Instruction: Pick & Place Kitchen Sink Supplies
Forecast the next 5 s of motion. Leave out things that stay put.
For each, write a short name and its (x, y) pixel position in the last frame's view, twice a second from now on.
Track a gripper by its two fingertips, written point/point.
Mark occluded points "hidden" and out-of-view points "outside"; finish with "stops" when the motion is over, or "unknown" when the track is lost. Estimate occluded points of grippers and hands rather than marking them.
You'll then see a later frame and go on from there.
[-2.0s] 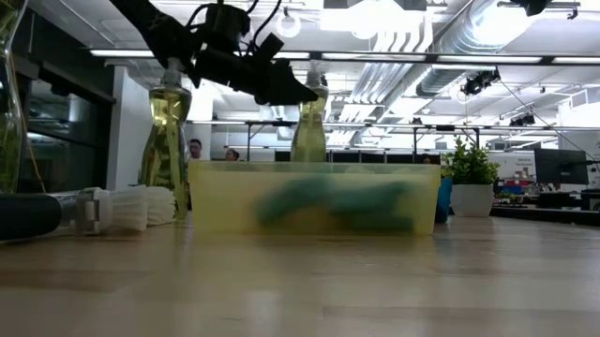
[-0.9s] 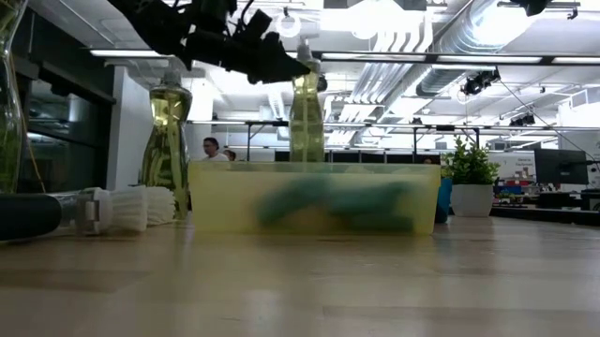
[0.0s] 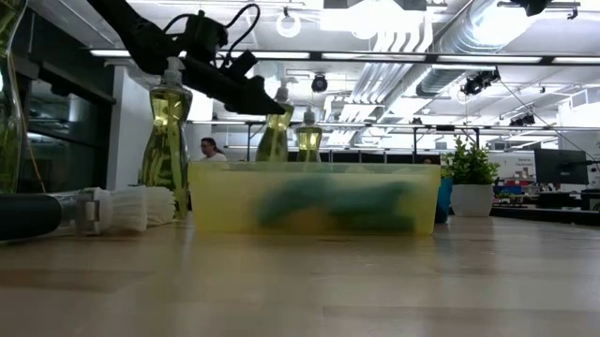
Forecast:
yellow soap pump bottle: (275, 140) (271, 151) (273, 158) stops
robot's left gripper: (271, 109)/(279, 108) (262, 119)/(272, 117) (265, 130)/(275, 129) (265, 133)/(277, 132) (262, 123)/(278, 120) (250, 80)/(265, 74) (224, 56)/(233, 46) (188, 51)/(188, 32) (158, 65)/(155, 44) (150, 91)/(146, 75) (158, 110)/(160, 100)

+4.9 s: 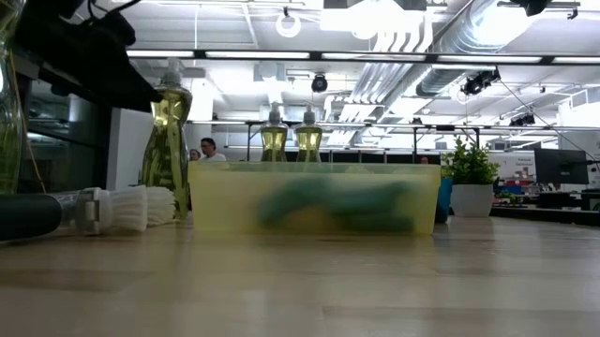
yellow soap pump bottle: (167, 146) (167, 146) (167, 146) (167, 146) (168, 143) (172, 126) (191, 107) (233, 83) (262, 96) (286, 113) (304, 122)
robot's left gripper: (157, 104)/(158, 95) (164, 119)/(167, 110) (177, 108)/(180, 100) (179, 104)/(183, 93) (179, 103)/(182, 95) (181, 90)/(186, 80) (197, 61)/(202, 51) (235, 42)/(245, 33) (269, 62)/(284, 56) (280, 80)/(300, 74) (304, 87)/(321, 85)

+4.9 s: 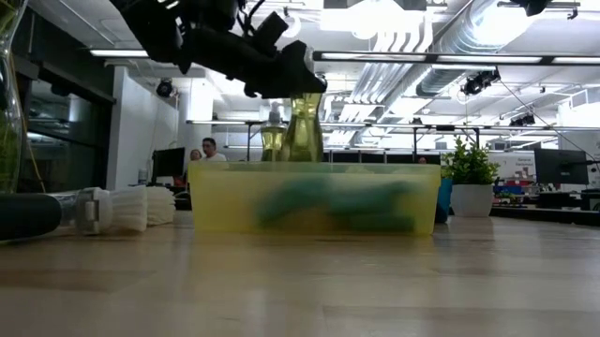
yellow soap pump bottle: (304, 122) (307, 124) (311, 134) (310, 144) (309, 150) stops
robot's left gripper: (302, 89)/(318, 86) (304, 92)/(319, 90) (311, 100)/(325, 98) (305, 113)/(320, 110) (306, 117)/(322, 112) (304, 117)/(323, 112) (305, 115)/(324, 109) (302, 106)/(321, 101) (295, 63)/(313, 55) (274, 5)/outside outside

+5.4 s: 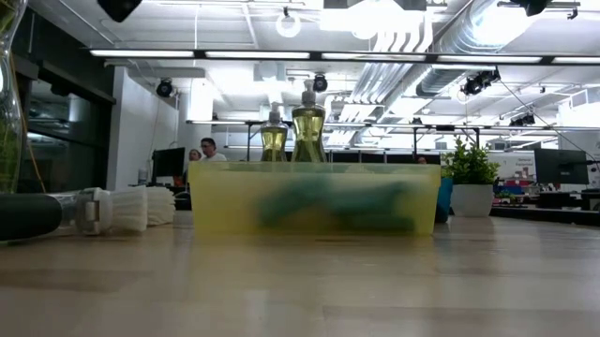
yellow soap pump bottle: (4, 109) (4, 109) (4, 109) (4, 109) (4, 109) (4, 109) (4, 109) (4, 109) (4, 109) (3, 98) (2, 88)
robot's left gripper: outside outside outside (14, 57)/outside (20, 66)/outside (18, 38)/outside (15, 25)/outside (23, 14)/outside (30, 17)/outside (34, 6)/outside (28, 3)/outside

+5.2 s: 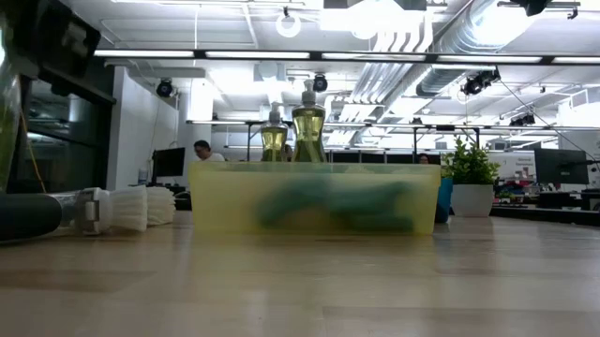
yellow soap pump bottle: (2, 84) (72, 91) (142, 98) (213, 105) (252, 113) (260, 119) (259, 127) (257, 133) (255, 144) stops
robot's left gripper: outside outside (188, 31)/(192, 19) (230, 65)/(245, 60) (276, 78)/(289, 73) (278, 85)/(288, 82) (280, 95)/(287, 91) (280, 99)/(284, 93) (279, 113)/(280, 106) (277, 118)/(281, 112) (277, 119)/(281, 112)

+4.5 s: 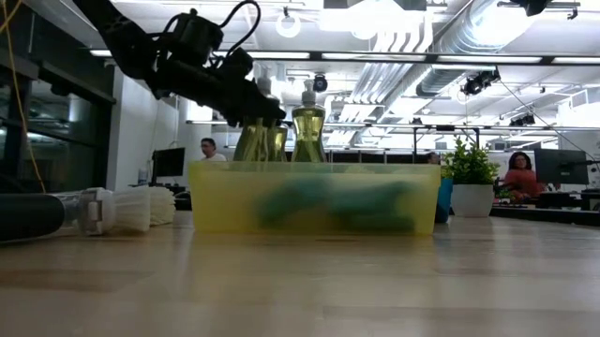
robot's left gripper: (277, 118)/(281, 112) (277, 119)/(281, 112) (277, 106)/(283, 96) (259, 66)/(263, 51) (195, 37)/(186, 5) (130, 63)/(117, 18) (78, 99)/(73, 61) (69, 136)/(79, 115) (21, 161)/(38, 145) outside outside

